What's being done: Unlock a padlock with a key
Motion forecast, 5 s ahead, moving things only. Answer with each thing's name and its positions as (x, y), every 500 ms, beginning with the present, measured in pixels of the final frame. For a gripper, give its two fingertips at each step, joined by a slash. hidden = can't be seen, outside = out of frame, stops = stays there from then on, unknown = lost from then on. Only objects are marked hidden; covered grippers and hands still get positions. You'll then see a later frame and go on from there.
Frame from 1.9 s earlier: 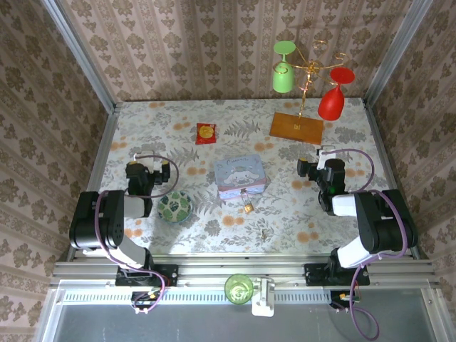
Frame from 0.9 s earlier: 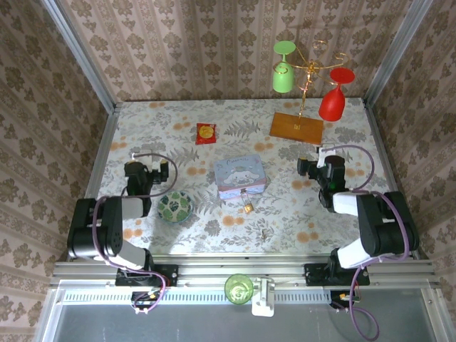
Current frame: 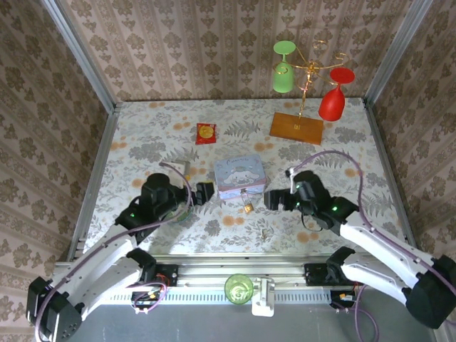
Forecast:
small metal key: (264, 234) hidden hidden hidden hidden hidden hidden (254, 210) (252, 204) (251, 203) (254, 194)
robot's left gripper: (191, 175)/(212, 179) (218, 196)/(238, 204) (217, 199)/(237, 204) (215, 197)/(236, 202) (215, 198)/(235, 203) (218, 200)/(239, 205) (237, 200)/(251, 200) (248, 192)/(254, 190) (250, 192)/(256, 190) (253, 192)/(255, 192) (254, 187)/(254, 187)
robot's right gripper: (268, 195)/(291, 192) (262, 229)/(275, 224) (259, 232)/(269, 228) (261, 237)/(270, 234) (263, 235)/(265, 234) (267, 227)/(267, 227) (262, 220)/(263, 220) (256, 211)/(257, 211) (253, 204)/(254, 204) (251, 204)/(251, 204) (257, 192)/(267, 187)

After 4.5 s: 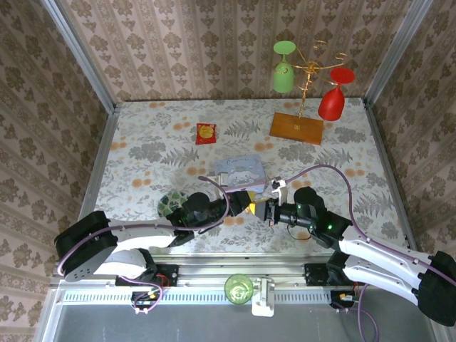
small metal key: (251, 203) (254, 194) (253, 194) (251, 194) (249, 193) (249, 192) (249, 191) (249, 190) (253, 195) (261, 203) (270, 211)
robot's left gripper: (253, 192)/(255, 192) (254, 187)/(254, 187) (253, 182)/(253, 182) (252, 181)/(252, 181) (251, 178)/(251, 178) (251, 176)/(251, 176) (252, 175)/(252, 175) (252, 176)/(252, 176) (232, 177)/(244, 177) (233, 201)/(251, 200) (238, 203)/(252, 201)
robot's right gripper: (251, 204)/(251, 204) (257, 193)/(266, 188) (254, 193)/(257, 187) (250, 192)/(252, 188) (251, 195)/(252, 192) (250, 194)/(251, 191) (249, 189)/(250, 186) (250, 188)/(250, 188) (256, 196)/(256, 196) (268, 210)/(269, 210) (274, 212)/(274, 212)

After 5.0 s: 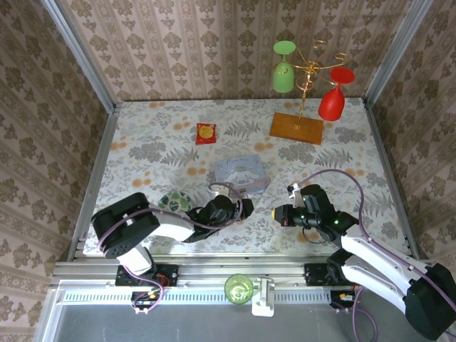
blue cartoon tin box: (240, 176) (241, 176) (241, 176) (240, 177) (235, 180) stops
small metal key: (270, 211) (271, 212) (271, 213) (269, 212) (269, 213) (268, 212) (266, 210) (266, 210) (265, 210) (258, 213) (252, 216)
robot's left gripper: (239, 203)/(253, 200) (249, 199)/(258, 196) (251, 199)/(256, 197) (254, 198)/(259, 196) (249, 198)/(251, 198) (233, 202)/(236, 201) (235, 199)/(239, 196) (235, 201)/(241, 198) (239, 198)/(240, 197) (238, 199)/(239, 198) (237, 200)/(237, 200)
robot's right gripper: (274, 212)/(274, 212) (275, 213)/(275, 213) (275, 214)/(275, 214) (273, 217)/(274, 217) (273, 214)/(273, 214) (272, 215)/(272, 215) (270, 212)/(271, 212) (270, 211)/(271, 211) (270, 210)/(271, 211) (262, 215)/(262, 215) (253, 219)/(254, 219)

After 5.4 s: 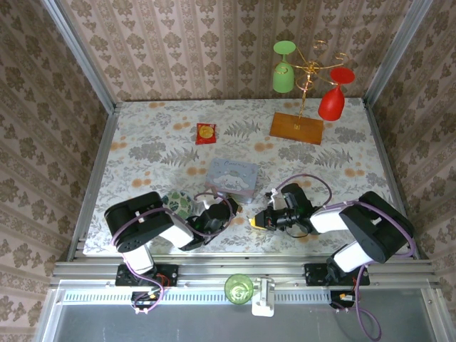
robot's right gripper: (252, 223)/(252, 223) (248, 222)/(248, 222) (253, 219)/(253, 219) (264, 191)/(265, 191) (259, 157)/(260, 157) (254, 154)/(254, 154) (253, 159)/(253, 159) (253, 158)/(253, 158) (267, 153)/(268, 153) (270, 200)/(270, 200) (255, 220)/(255, 220)

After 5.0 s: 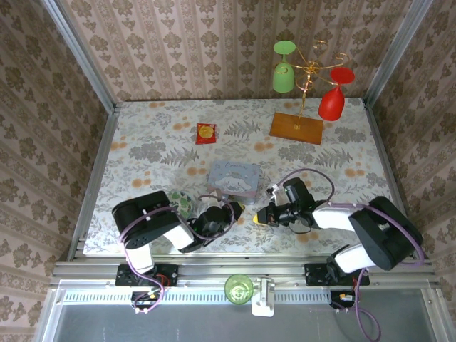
blue cartoon tin box: (234, 181) (234, 181) (234, 182) (235, 182) (235, 182) (237, 181) (237, 180) (239, 180) (242, 180) (246, 181) (248, 181)
brass padlock: (240, 205) (240, 205) (241, 205) (241, 205) (241, 205) (243, 204) (243, 203) (242, 202) (245, 202) (248, 202) (249, 202)
small metal key: (252, 217) (248, 214) (248, 213) (248, 212) (247, 212) (249, 211) (250, 209) (249, 207) (251, 207) (253, 208) (256, 210)
robot's left gripper: (241, 204)/(242, 203) (242, 204)/(243, 203) (242, 204)/(243, 203) (242, 204)/(243, 203) (243, 204)/(245, 203) (245, 204)/(246, 203) (244, 201)/(245, 200) (244, 199)/(245, 198) (251, 197)/(252, 197) stops
robot's right gripper: (255, 220)/(255, 220) (250, 220)/(250, 220) (250, 218)/(250, 219) (251, 216)/(251, 216) (250, 217)/(251, 217) (253, 214)/(253, 215) (252, 211)/(252, 212) (251, 209)/(251, 210) (253, 207)/(254, 208) (257, 212)/(257, 212) (259, 214)/(259, 214)

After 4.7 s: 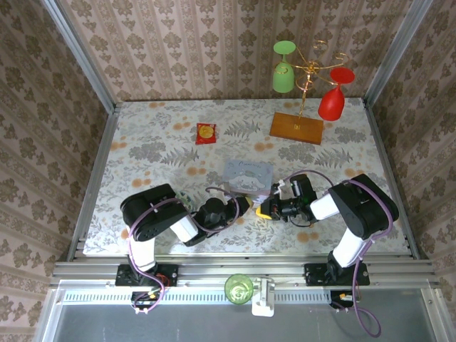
small metal key: (254, 208) (258, 212) (261, 212) (262, 213) hidden (263, 215) (258, 207) (258, 207) (258, 206) (257, 204) (256, 201)
robot's left gripper: (251, 200)/(252, 199) (251, 200)/(252, 199) (253, 201)/(254, 201) (253, 202)/(254, 201) (252, 203)/(256, 201) (244, 209)/(252, 207) (251, 202)/(257, 203) (251, 199)/(255, 200) (255, 195)/(257, 196) (257, 196)/(258, 197) (255, 192)/(255, 192)
robot's right gripper: (256, 212)/(257, 212) (261, 216)/(261, 216) (265, 214)/(265, 214) (264, 216)/(264, 216) (267, 219)/(268, 219) (263, 216)/(263, 216) (257, 206)/(258, 206) (256, 206)/(257, 207) (256, 206)/(256, 206) (257, 208)/(257, 208) (259, 202)/(266, 203)

